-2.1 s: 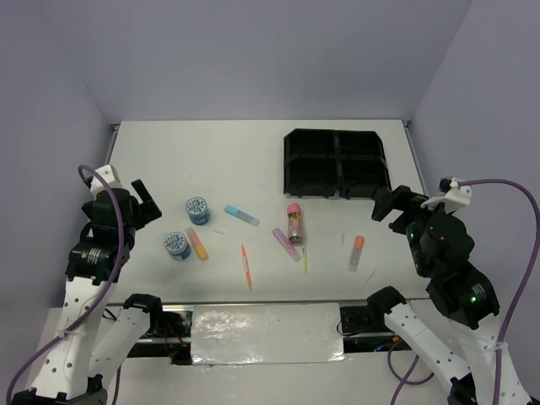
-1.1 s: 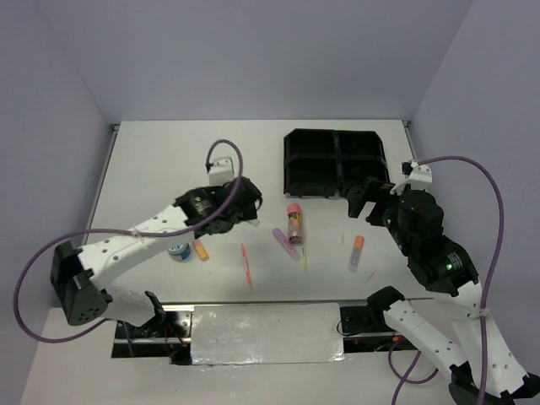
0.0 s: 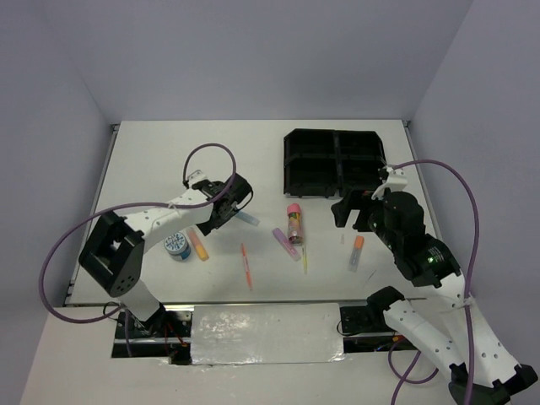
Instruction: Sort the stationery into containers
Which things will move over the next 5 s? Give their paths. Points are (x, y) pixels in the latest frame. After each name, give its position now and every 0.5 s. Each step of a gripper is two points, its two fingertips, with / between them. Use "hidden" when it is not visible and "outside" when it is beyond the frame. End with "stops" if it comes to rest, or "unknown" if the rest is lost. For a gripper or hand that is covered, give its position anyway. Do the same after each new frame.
thin orange pen: (246, 267) (246, 267) (246, 267) (246, 267) (246, 267) (246, 267) (246, 267) (247, 268) (259, 276) (239, 254) (231, 250)
clear pen cap: (219, 231) (219, 231) hidden hidden hidden hidden hidden hidden hidden (215, 199) (214, 198)
robot's left gripper: (206, 227)/(224, 214) (207, 231)/(221, 219) (210, 233)/(222, 224) (215, 230)/(218, 228) (224, 233)/(225, 232) (158, 190)/(159, 189) (139, 204)/(140, 203) (140, 203)/(141, 203) (179, 203)/(180, 202) (213, 194)/(213, 193) (212, 192)/(212, 192)
robot's right gripper: (333, 206)/(361, 207) (328, 208)/(356, 208) (325, 207)/(352, 207) (325, 208)/(352, 207) (318, 214)/(344, 213) (265, 248)/(289, 242) (241, 264)/(260, 256) (247, 264)/(252, 262) (255, 268)/(255, 268) (237, 251)/(237, 251) (229, 247)/(229, 247)

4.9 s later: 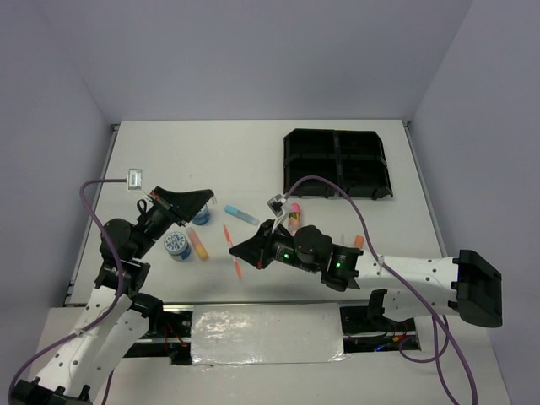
thin orange pen: (232, 251) (228, 244) (229, 238) (231, 235) (231, 231) (230, 228) (227, 223) (223, 220) (218, 217) (216, 215) (213, 209)
clear pen cap: (213, 197) (217, 200) (219, 203) (222, 206) (223, 207) (222, 204) (218, 198) (215, 194) (211, 191) (209, 189) (206, 182)
robot's left gripper: (211, 191)/(211, 191) (215, 195)/(215, 195) (217, 197)/(217, 197) (219, 199)/(220, 199) (221, 201)/(221, 201) (219, 197)/(219, 197) (216, 192)/(216, 192) (214, 188)/(215, 188) (211, 187)/(212, 187) (208, 187)/(208, 187) (203, 181)/(204, 181)
robot's right gripper: (231, 249)/(231, 249) (227, 241)/(227, 241) (230, 234)/(230, 234) (229, 233)/(229, 233) (230, 227)/(230, 227) (228, 223)/(228, 223) (223, 217)/(223, 217) (222, 212)/(222, 212) (218, 211)/(218, 211) (214, 209)/(214, 209) (211, 205)/(211, 205)

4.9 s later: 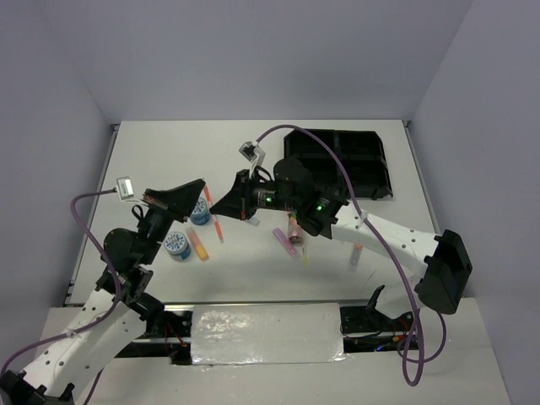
thin orange pen: (213, 212) (217, 184) (301, 152) (309, 168) (314, 176) (318, 181) stops
clear pen cap: (205, 186) (213, 158) (288, 163) (297, 176) (301, 182) (308, 186) stops
robot's left gripper: (204, 182)/(204, 182) (186, 173)/(202, 166) (157, 194)/(188, 187) (163, 213)/(194, 213) (166, 213)/(196, 213) (165, 213)/(196, 214) (165, 213)/(196, 213) (164, 213)/(195, 213) (199, 228)/(228, 229) (248, 241)/(278, 248) (241, 243)/(271, 249)
robot's right gripper: (212, 206)/(212, 206) (218, 182)/(218, 182) (307, 149)/(307, 149) (320, 169)/(320, 169) (314, 175)/(315, 176) (306, 162)/(317, 178) (299, 175)/(323, 183) (299, 237)/(315, 237) (326, 225)/(342, 228) (335, 230)/(348, 233) (334, 239)/(346, 241)

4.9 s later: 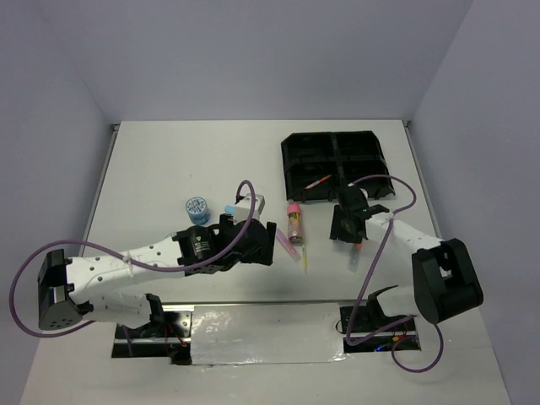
thin yellow pen: (305, 256) (305, 256) hidden hidden (305, 256) (305, 256) (305, 256) hidden hidden (291, 250) (284, 248)
clear pen cap: (343, 239) (343, 239) hidden hidden hidden hidden hidden hidden hidden (350, 192) (326, 193)
robot's left gripper: (241, 242)/(271, 249) (237, 245)/(267, 252) (264, 250)/(294, 258) (297, 254)/(322, 258) (297, 251)/(320, 252) (297, 249)/(316, 249) (299, 248)/(315, 249) (304, 254)/(311, 254) (313, 260)/(315, 260) (287, 252)/(289, 253) (278, 251)/(279, 252)
robot's right gripper: (334, 238)/(346, 240) (341, 238)/(341, 238) (347, 215)/(347, 215) (376, 210)/(376, 210) (381, 210)/(381, 210) (379, 210)/(379, 210) (377, 211)/(377, 211) (379, 211)/(379, 211) (378, 210)/(378, 210) (347, 192)/(347, 192) (329, 187)/(329, 187)

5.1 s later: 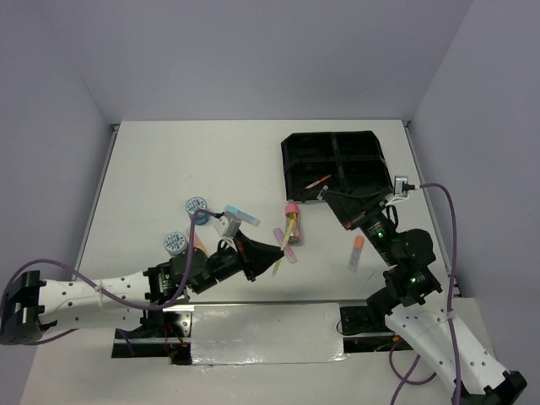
thin yellow pen: (283, 248) (286, 242) (289, 238) (289, 236) (291, 238) (291, 238) (290, 237) (289, 237) (287, 238) (283, 236) (283, 235)
clear pen cap: (322, 193) (310, 196) (301, 197) (299, 198) (302, 197) (303, 197) (301, 198) (298, 199) (295, 201) (293, 205) (290, 206)
robot's left gripper: (281, 250)/(283, 251) (286, 241)/(287, 242) (287, 240)/(288, 241) (288, 238)/(289, 239) (290, 240)/(291, 241) (289, 239)/(290, 240) (288, 238)/(289, 239) (288, 238)/(289, 239) (285, 238)/(286, 239) (281, 235)/(282, 236) (280, 234)/(281, 235)
robot's right gripper: (322, 189)/(322, 189) (306, 193)/(306, 193) (300, 195)/(300, 195) (300, 196)/(300, 196) (302, 194)/(302, 194) (302, 195)/(302, 195) (301, 196)/(301, 196) (297, 197)/(297, 197) (294, 201)/(294, 201) (293, 204)/(293, 204) (290, 205)/(290, 205)

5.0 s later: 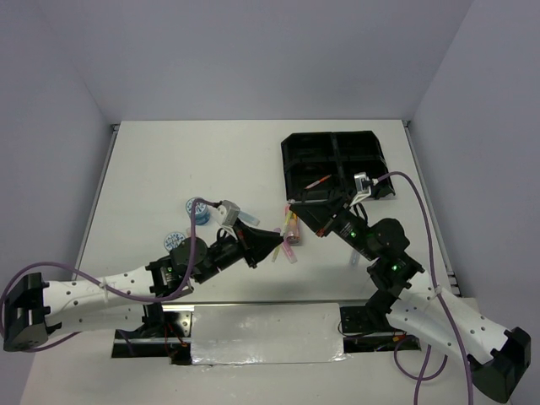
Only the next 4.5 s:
thin yellow pen: (283, 235) (284, 233) (284, 229) (281, 218) (280, 197) hidden hidden (320, 182) stops
clear pen cap: (290, 206) (290, 206) (289, 204) (283, 194) (282, 174) hidden hidden (330, 179) stops
robot's left gripper: (280, 234)/(281, 235) (284, 230)/(285, 231) (282, 232)/(283, 233) (281, 228)/(283, 230) (274, 210)/(275, 211) (308, 160)/(309, 161) (314, 169)/(314, 170) (310, 169)/(312, 173) (300, 150)/(317, 170) (199, 150)/(232, 147)
robot's right gripper: (290, 205)/(290, 205) (290, 203)/(290, 203) (288, 207)/(288, 207) (280, 218)/(283, 215) (291, 219)/(304, 214) (367, 212)/(379, 208) (361, 220)/(375, 216) (352, 219)/(368, 214) (345, 216)/(363, 212) (317, 209)/(344, 213)

